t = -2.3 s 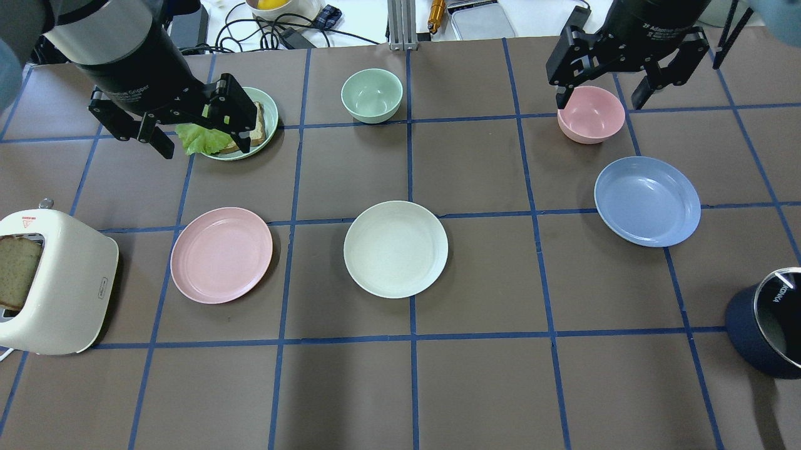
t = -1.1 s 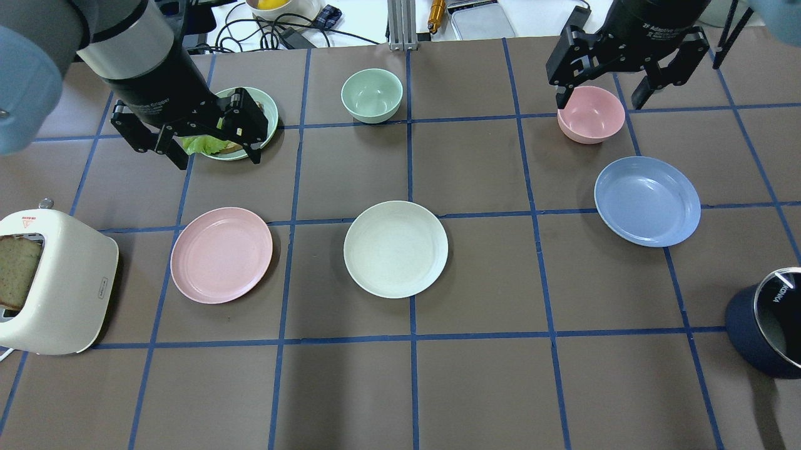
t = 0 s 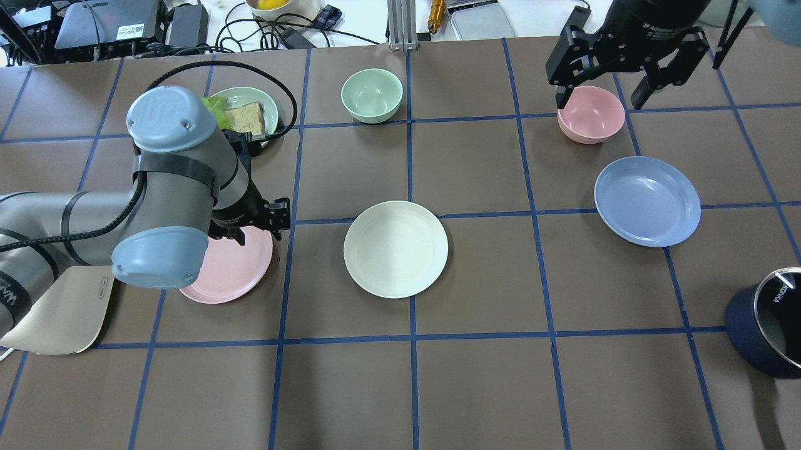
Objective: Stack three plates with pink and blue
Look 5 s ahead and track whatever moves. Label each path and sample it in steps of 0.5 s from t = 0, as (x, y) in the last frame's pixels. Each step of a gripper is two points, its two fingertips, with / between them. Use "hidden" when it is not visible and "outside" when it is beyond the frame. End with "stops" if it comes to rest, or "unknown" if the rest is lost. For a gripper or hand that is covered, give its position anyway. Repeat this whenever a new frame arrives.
pink plate: (222, 255) (222, 255) (222, 255) (222, 255) (222, 255) (220, 250) (218, 244) (224, 232) (244, 207) (275, 189) (309, 189)
robot's left gripper: (245, 240)/(279, 235) (249, 244)/(278, 240) (253, 241)/(276, 239) (256, 237)/(276, 237) (259, 239)/(275, 239) (262, 240)/(272, 240) (267, 239)/(268, 239) (274, 230)/(275, 231) (296, 213)/(298, 213) (330, 194)/(331, 194) (366, 187)/(368, 188)

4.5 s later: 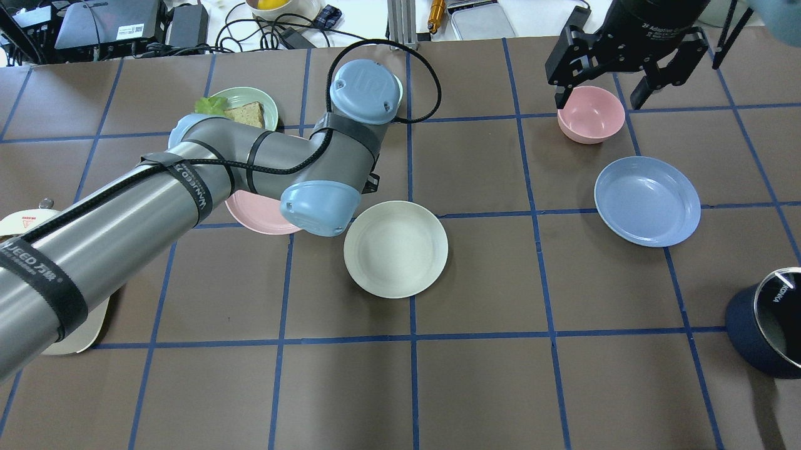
pink plate: (278, 188) (311, 189) (336, 191) (357, 212) (377, 235) (386, 240) (397, 237) (398, 237) (397, 240) stops
robot's left gripper: (332, 193)/(334, 193) (369, 187)/(370, 188) (393, 192)/(394, 193) (411, 207)/(412, 207) (427, 221)/(429, 221) (436, 225)/(437, 224) (446, 221)/(447, 221) (447, 221)/(448, 221) (444, 225)/(446, 225) stops
robot's right gripper: (562, 103)/(631, 104) (561, 103)/(630, 104) (561, 103)/(630, 104) (561, 103)/(630, 104) (561, 103)/(630, 104) (561, 103)/(630, 104) (561, 103)/(630, 104) (561, 103)/(630, 104) (561, 104)/(630, 105) (566, 106)/(634, 105) (580, 107)/(649, 105)

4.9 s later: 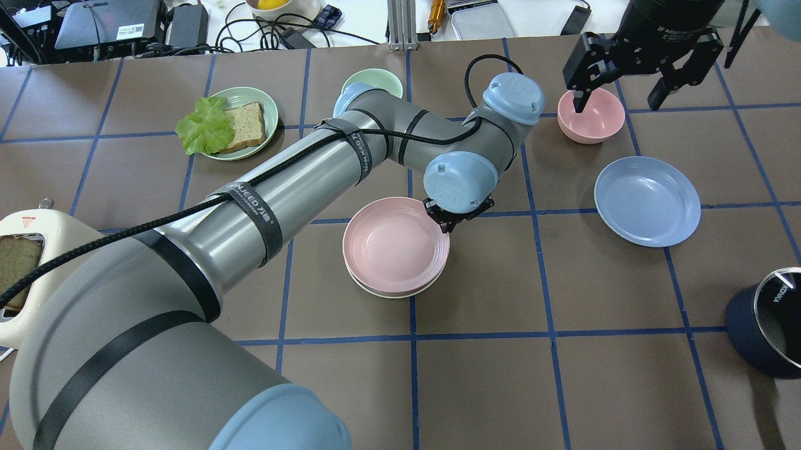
blue plate: (647, 201) (647, 201) (647, 201) (647, 201) (647, 201) (647, 201) (647, 201) (649, 202) (650, 203) (644, 194) (612, 180)
robot's left gripper: (443, 228)/(445, 228) (431, 226)/(454, 223) (413, 215)/(457, 210) (382, 183)/(432, 179) (345, 155)/(399, 152) (302, 136)/(362, 136) (255, 117)/(320, 119) (217, 109)/(285, 111) (185, 107)/(255, 106) (197, 106)/(265, 103) (181, 112)/(251, 113)
robot's right gripper: (580, 107)/(648, 105) (583, 109)/(651, 107) (610, 115)/(673, 112) (641, 129)/(691, 122) (679, 144)/(720, 134) (690, 165)/(724, 155) (685, 182)/(709, 176) (685, 189)/(699, 185) (692, 188)/(693, 188) (691, 179)/(692, 179) (661, 167)/(662, 167)

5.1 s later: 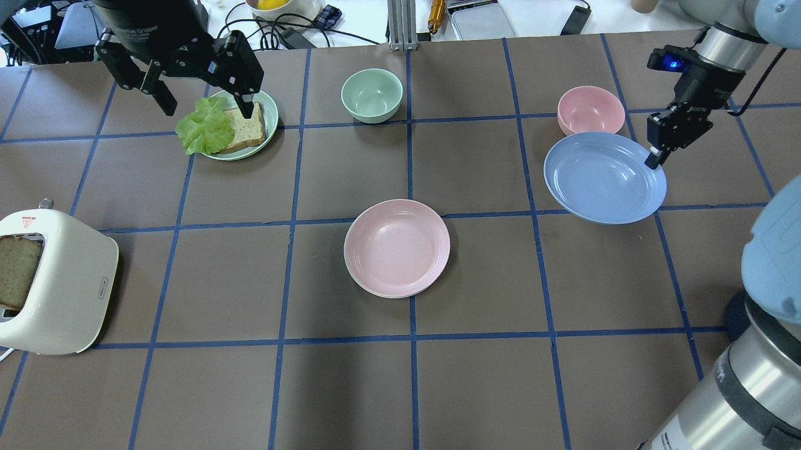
blue plate: (605, 177) (531, 174) (462, 184) (416, 201) (407, 223) (401, 239) (399, 244) stops
robot's left gripper: (177, 112)/(248, 114) (173, 116)/(244, 120) (169, 136)/(242, 139) (171, 152)/(242, 155) stops
robot's right gripper: (652, 165)/(654, 165) (588, 164)/(590, 164) (514, 172)/(516, 172) (469, 194)/(471, 194) (459, 219)/(461, 219) (453, 226)/(455, 226) (444, 222)/(465, 220) (450, 178)/(499, 171) (488, 106)/(545, 100) (523, 79)/(586, 72) (552, 100)/(616, 92)

